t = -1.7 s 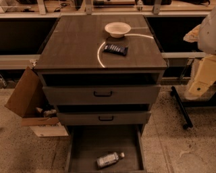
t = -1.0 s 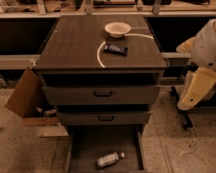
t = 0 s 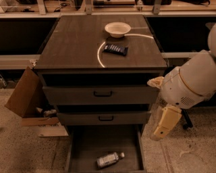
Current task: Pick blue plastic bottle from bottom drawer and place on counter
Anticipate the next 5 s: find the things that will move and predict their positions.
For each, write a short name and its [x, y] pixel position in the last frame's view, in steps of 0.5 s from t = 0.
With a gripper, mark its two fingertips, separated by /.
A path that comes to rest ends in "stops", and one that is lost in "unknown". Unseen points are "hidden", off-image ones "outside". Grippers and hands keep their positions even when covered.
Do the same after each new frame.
robot gripper: [147, 83]/[152, 138] [135, 97]/[139, 151] [120, 113]/[125, 164] [119, 113]/[124, 164] [116, 120]/[120, 168] [113, 128]/[116, 172] [112, 131]/[113, 172] [111, 132]/[115, 171] [110, 133]/[116, 169] [109, 134]/[116, 168] [108, 134]/[116, 168]

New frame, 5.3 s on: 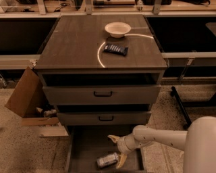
clear plastic bottle with blue label: [110, 160] [110, 160] [110, 160] [110, 160] [110, 160] [110, 160] [110, 160] [107, 158] [106, 158] [107, 158] [112, 157]
robot gripper: [108, 136]/[117, 168] [106, 137]/[117, 167] [105, 137]/[116, 166] [104, 138]/[116, 165] [103, 139]/[115, 166] [103, 141]/[115, 166] [103, 142]/[114, 167] [103, 147]/[111, 164] [104, 150]/[109, 163] [106, 150]/[110, 163] [110, 149]/[115, 162]

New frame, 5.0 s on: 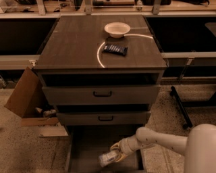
clear plastic bottle with blue label: [112, 157] [116, 153] [118, 151] [121, 147] [125, 140] [128, 134] [133, 121] [136, 110] [139, 99] [142, 78] [142, 68]
robot gripper: [110, 149]/[115, 162] [115, 145]/[121, 159] [117, 143]/[123, 156] [120, 138]/[126, 152] [124, 132]/[130, 146] [127, 125]/[134, 140] [132, 111]/[139, 126] [135, 101]/[143, 116] [137, 89]/[145, 105] [140, 68]/[148, 85] [140, 58]/[148, 75]

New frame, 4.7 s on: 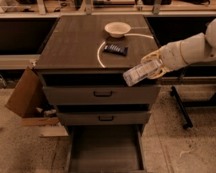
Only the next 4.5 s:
clear plastic bottle with blue label: [143, 71] [141, 67] [140, 62] [137, 48] [131, 42] [126, 45] [122, 49] [120, 49] [122, 47] [124, 46]
robot gripper: [141, 61]/[149, 78] [140, 56]/[147, 74] [138, 52]/[145, 69] [136, 38]/[143, 55] [131, 32]/[139, 49] [126, 35]/[132, 52] [122, 40]/[127, 55] [121, 40]/[126, 55] [123, 33]/[127, 57] [126, 27]/[128, 60]

